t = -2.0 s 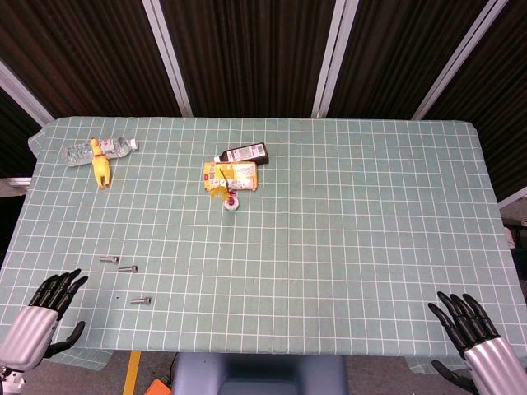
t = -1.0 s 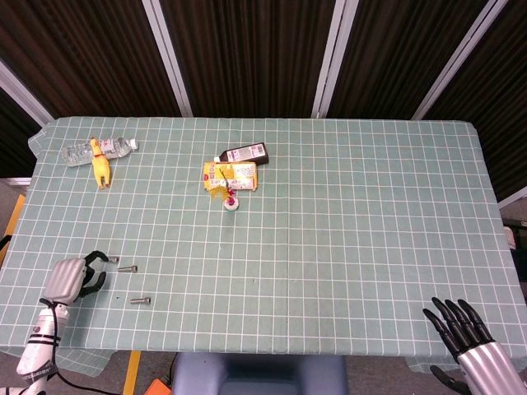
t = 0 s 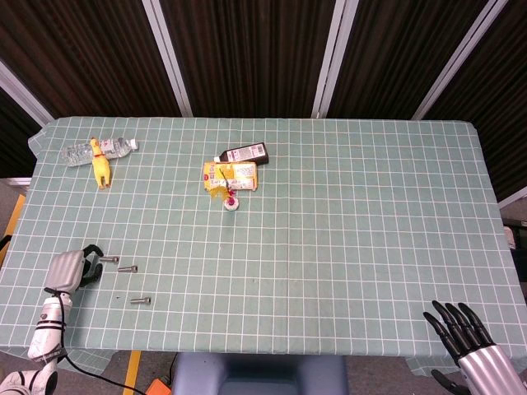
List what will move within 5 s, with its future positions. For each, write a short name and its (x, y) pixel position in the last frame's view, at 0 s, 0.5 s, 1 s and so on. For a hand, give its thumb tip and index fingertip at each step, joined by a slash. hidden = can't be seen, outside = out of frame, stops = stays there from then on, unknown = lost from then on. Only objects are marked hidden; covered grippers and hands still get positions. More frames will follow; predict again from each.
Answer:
left robot hand: (100, 264)/(102, 255) (101, 262)/(102, 256) (104, 262)/(105, 256) (105, 259)/(106, 253) (106, 255)/(107, 250) (106, 255)/(108, 249) (106, 255)/(108, 247) (112, 266)/(115, 256) (116, 281)/(120, 266) stops

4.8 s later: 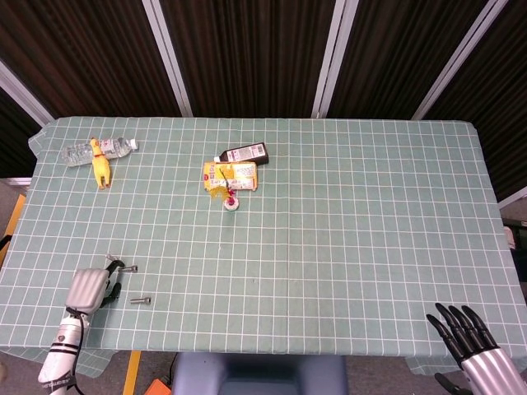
left robot hand: (119, 284)/(124, 267) (120, 280)/(124, 268) (120, 278)/(122, 270) (120, 278)/(121, 272) (120, 275)/(122, 270) (122, 274)/(123, 267) (123, 274)/(124, 268) (123, 274)/(124, 262) (107, 282)/(109, 267) (124, 313)/(127, 300) (132, 312)/(133, 300)

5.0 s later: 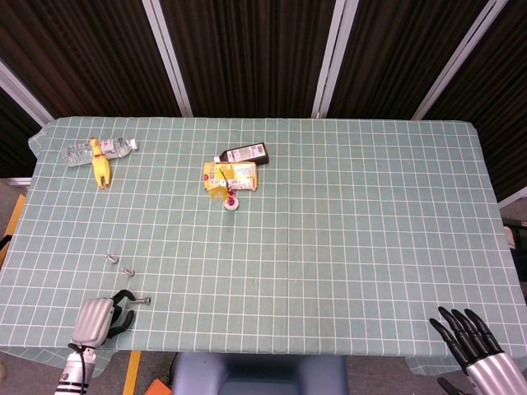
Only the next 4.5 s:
silver metal bolt: (141, 301) (141, 301) (141, 300) (140, 296) (134, 291) hidden hidden hidden (135, 296) (135, 296)
left robot hand: (132, 312)/(133, 300) (134, 308)/(134, 300) (135, 304)/(135, 298) (133, 300)/(134, 293) (128, 295)/(130, 287) (129, 296)/(133, 290) (131, 298)/(135, 291) (132, 298)/(140, 287) (125, 297)/(135, 278) (91, 323)/(92, 276)
right robot hand: (439, 379)/(430, 319) (441, 379)/(433, 319) (443, 379)/(436, 319) (445, 379)/(438, 319) (446, 379)/(439, 319) (446, 379)/(440, 319) (447, 379)/(441, 318) (447, 379)/(441, 318) (449, 379)/(443, 318) (449, 365)/(446, 302)

